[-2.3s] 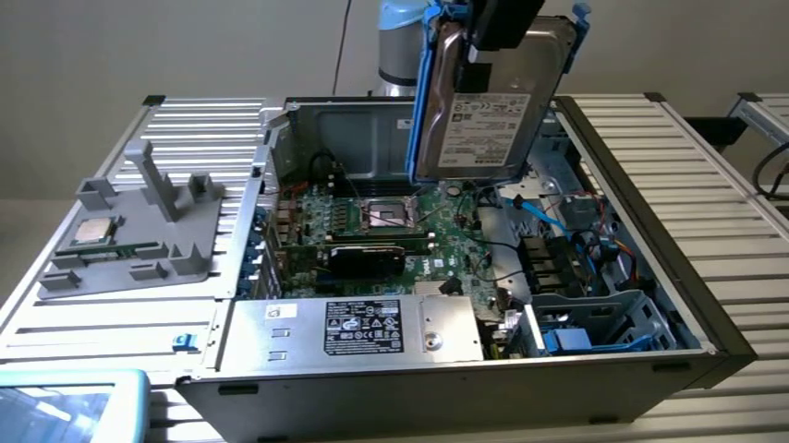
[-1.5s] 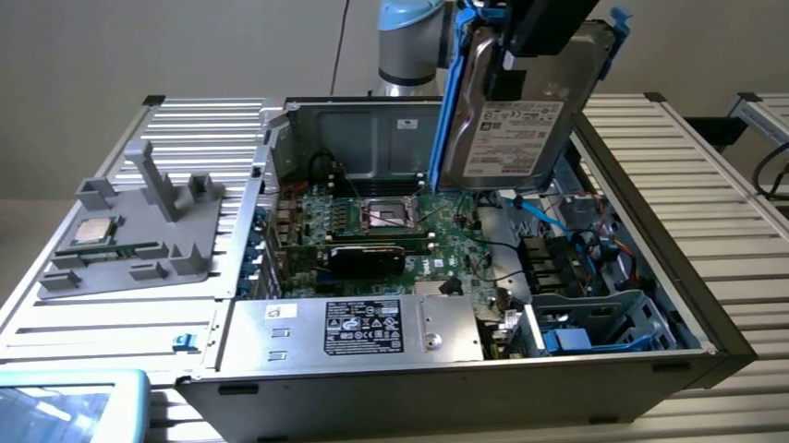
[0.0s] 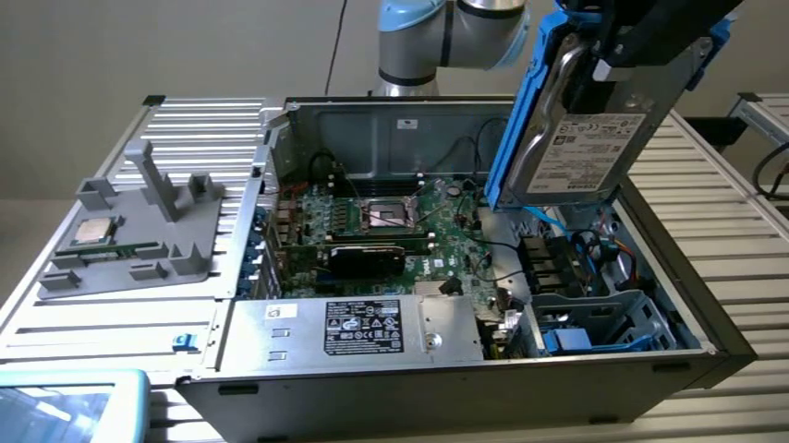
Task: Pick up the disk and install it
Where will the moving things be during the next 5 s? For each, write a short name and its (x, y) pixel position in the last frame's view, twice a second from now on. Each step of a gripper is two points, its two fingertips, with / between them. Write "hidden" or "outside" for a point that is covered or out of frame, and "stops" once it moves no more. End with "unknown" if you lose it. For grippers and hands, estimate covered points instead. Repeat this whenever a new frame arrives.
hard drive in blue caddy: (598, 113) (620, 119) (638, 127) (653, 134) (667, 143) (679, 150) (689, 154) (697, 157) (703, 159) stops
gripper: (566, 86)/(583, 108) (587, 92)/(606, 116) (607, 99)/(629, 124) (624, 108)/(647, 134) (641, 117)/(666, 145) (653, 123)/(680, 151) (665, 127)/(693, 156) (675, 130)/(704, 160) (681, 132)/(710, 162) stops

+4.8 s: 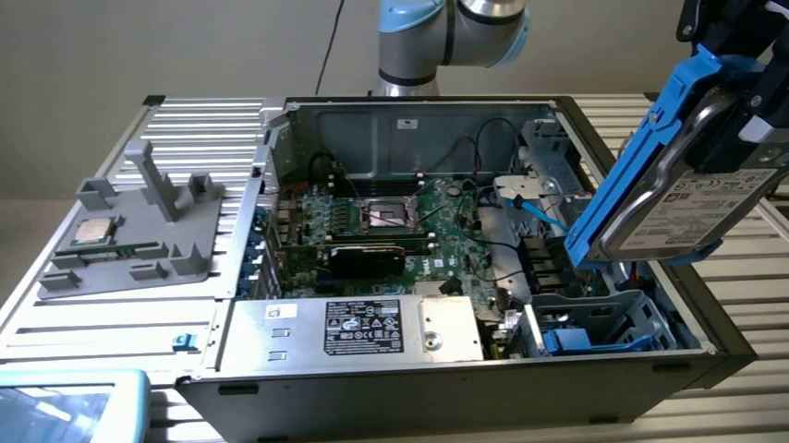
hard drive in blue caddy: (703, 159) (701, 162) (697, 170) (691, 180) (684, 190) (679, 198) (674, 205) (670, 210) (666, 216) (662, 221) (658, 226)
gripper: (681, 132)/(711, 162) (680, 133)/(710, 163) (675, 141)/(704, 171) (669, 152)/(696, 182) (663, 162)/(689, 193) (659, 171)/(684, 201) (658, 173)/(683, 203) (656, 176)/(681, 207) (652, 185)/(676, 215) (648, 192)/(672, 222) (643, 196)/(666, 225)

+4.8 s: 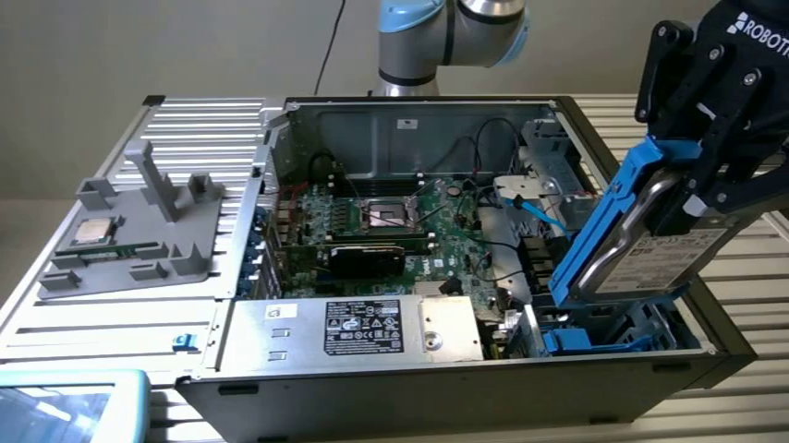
hard drive in blue caddy: (660, 224) (655, 228) (651, 232) (646, 236) (642, 240) (639, 244) (636, 246) (634, 247) (633, 249) stops
gripper: (645, 195)/(668, 224) (640, 197)/(663, 227) (637, 201)/(659, 230) (632, 206)/(653, 235) (630, 211)/(650, 240) (627, 214)/(647, 243) (625, 216)/(644, 245) (623, 217)/(641, 246) (622, 218)/(640, 247) stops

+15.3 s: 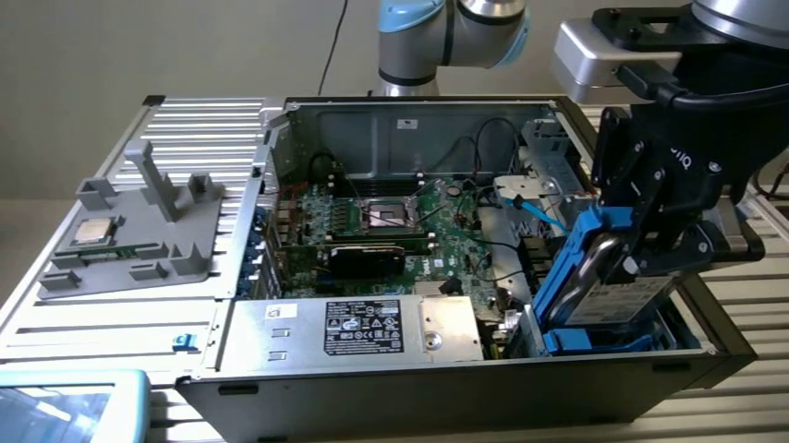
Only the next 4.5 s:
hard drive in blue caddy: (613, 271) (590, 318) (576, 347) stops
gripper: (603, 245)/(618, 274) (601, 245)/(618, 277) (598, 239)/(622, 283) (598, 239)/(622, 283) (598, 239)/(622, 283) (599, 239)/(622, 282) (609, 235)/(633, 277) (622, 230)/(647, 272) (636, 226)/(661, 266) (650, 222)/(677, 262)

